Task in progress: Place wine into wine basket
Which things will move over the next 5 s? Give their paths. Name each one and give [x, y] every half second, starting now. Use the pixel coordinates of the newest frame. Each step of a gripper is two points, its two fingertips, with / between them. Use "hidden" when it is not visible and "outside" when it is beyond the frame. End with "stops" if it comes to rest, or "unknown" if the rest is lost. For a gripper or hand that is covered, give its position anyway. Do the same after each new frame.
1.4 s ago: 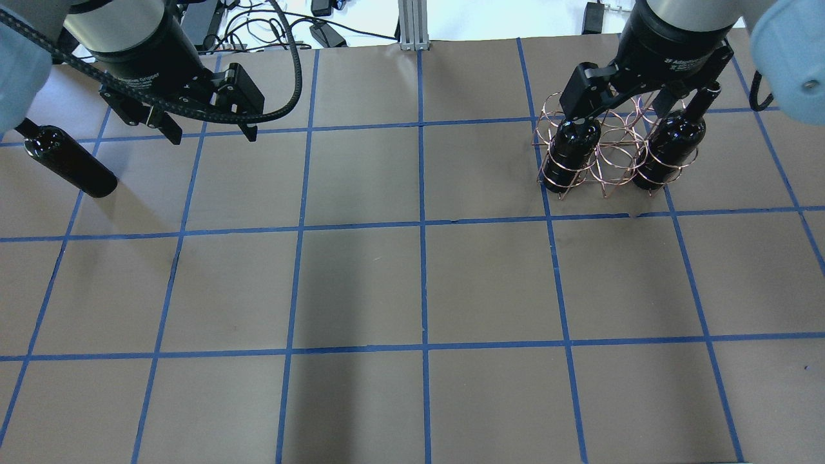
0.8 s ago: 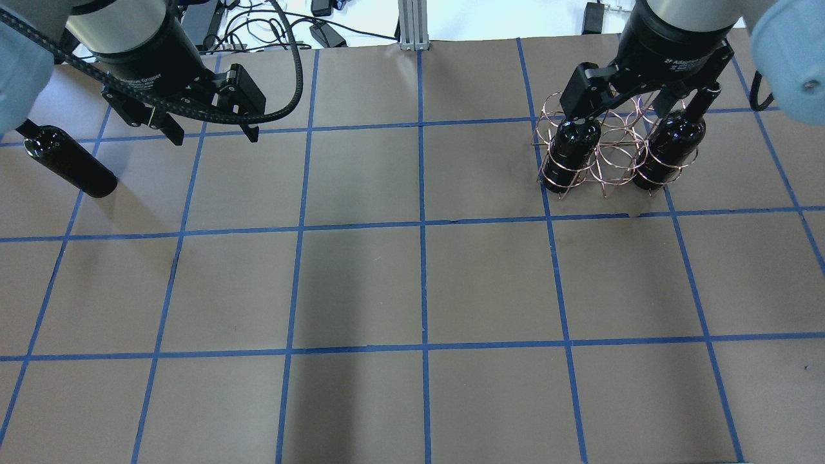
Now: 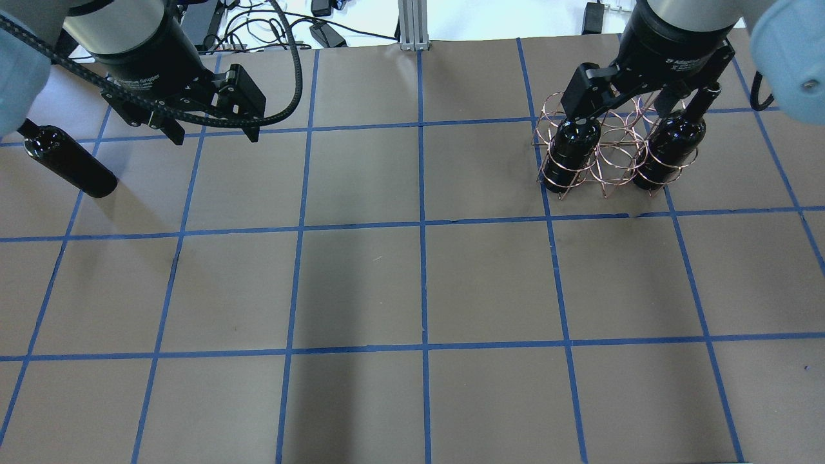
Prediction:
robot's left gripper: [185, 139]/[254, 136] [168, 141]/[237, 135] [63, 137]/[130, 129] outside/[57, 110] outside/[39, 98] outside/[26, 110] outside/[22, 113] outside/[34, 114] outside/[38, 116] [5, 123]/[35, 119] [15, 122]/[31, 121]

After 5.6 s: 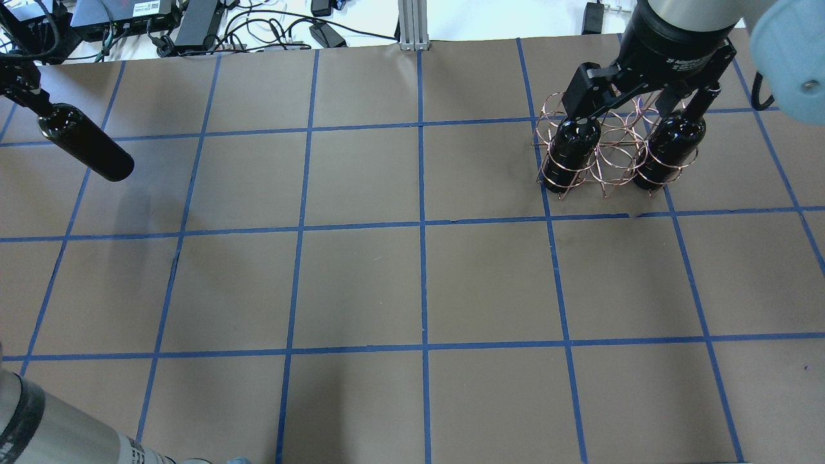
dark wine bottle: [84, 140] [151, 132] [230, 145] [291, 178] [309, 200] [324, 221] [337, 236] [346, 241] [349, 246] stops
robot's left gripper: [29, 101]/[46, 99] [102, 90]/[120, 86] [185, 102]/[204, 97] [257, 140]/[276, 135] [287, 171]/[307, 167] [301, 195]/[320, 191] [311, 201]/[330, 198] [322, 206]/[341, 203] [323, 208]/[342, 205] [301, 197]/[350, 190] [240, 129]/[307, 116]

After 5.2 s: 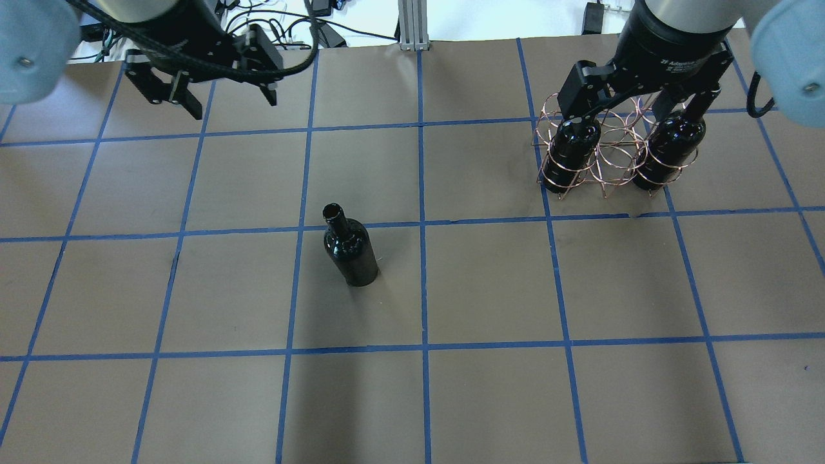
robot's left gripper: [202, 113]/[269, 100] [109, 108]/[179, 96] [103, 123]/[174, 112] [109, 127]/[179, 116] stops
robot's right gripper: [578, 129]/[654, 116] [478, 130]/[551, 129] [366, 176]/[435, 182] [313, 178]/[375, 188] [307, 197]/[364, 203] [312, 219]/[364, 221] [315, 233]/[343, 233] [326, 232]/[333, 233] [317, 229]/[351, 228] [317, 223]/[360, 221] [331, 220]/[354, 219]

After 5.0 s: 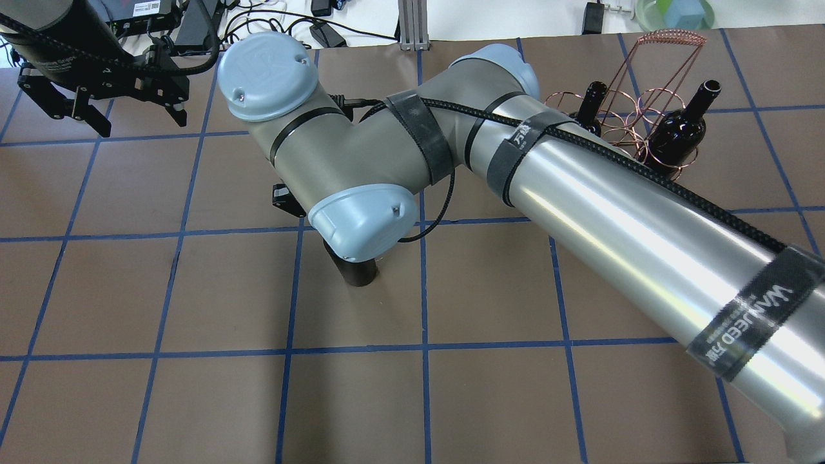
dark wine bottle: [349, 247] [355, 241] [421, 212] [553, 174] [664, 148] [668, 111] [652, 103] [644, 106] [637, 116] [631, 128] [624, 140]
robot's left gripper: [112, 131]/[182, 121] [112, 132]/[181, 121] [111, 132]/[181, 121] [111, 131]/[181, 121] [111, 131]/[181, 121] [111, 131]/[180, 121] [111, 131]/[180, 121] [111, 131]/[181, 121] [121, 131]/[191, 121] [132, 128]/[204, 120] [135, 127]/[207, 120]
robot's right gripper: [331, 220]/[354, 219] [334, 216]/[354, 215] [395, 172]/[418, 173] [545, 116]/[572, 115] [689, 90]/[717, 88] [698, 47]/[724, 45] [679, 47]/[703, 45] [668, 54]/[690, 51] [657, 66]/[679, 63] [644, 87]/[664, 84] [638, 97]/[661, 93]

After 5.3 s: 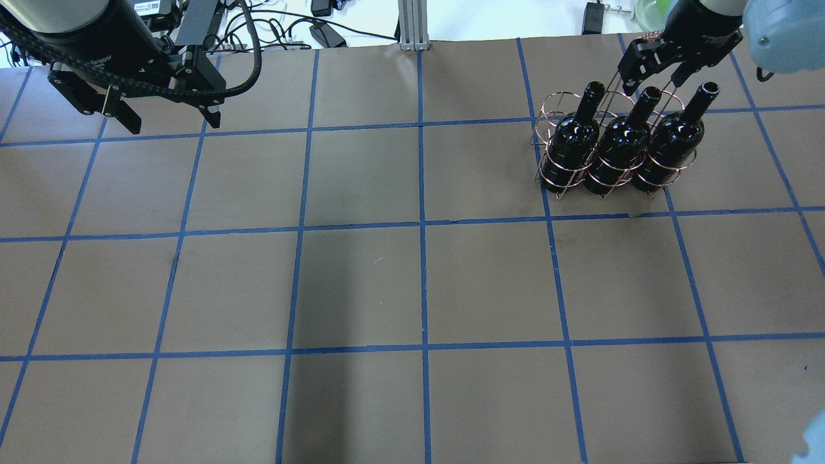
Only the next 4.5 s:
robot's left gripper: [143, 128]/[216, 122] [161, 130]/[232, 123] [162, 131]/[233, 125] stops
robot's right gripper: [635, 88]/[679, 80] [663, 85]/[735, 73] [644, 121]/[725, 118] [584, 122]/[669, 120] [587, 77]/[671, 76] [595, 66]/[679, 61] [611, 97]/[694, 96] [637, 105]/[720, 107] [617, 113]/[697, 118] [615, 134]/[697, 136]

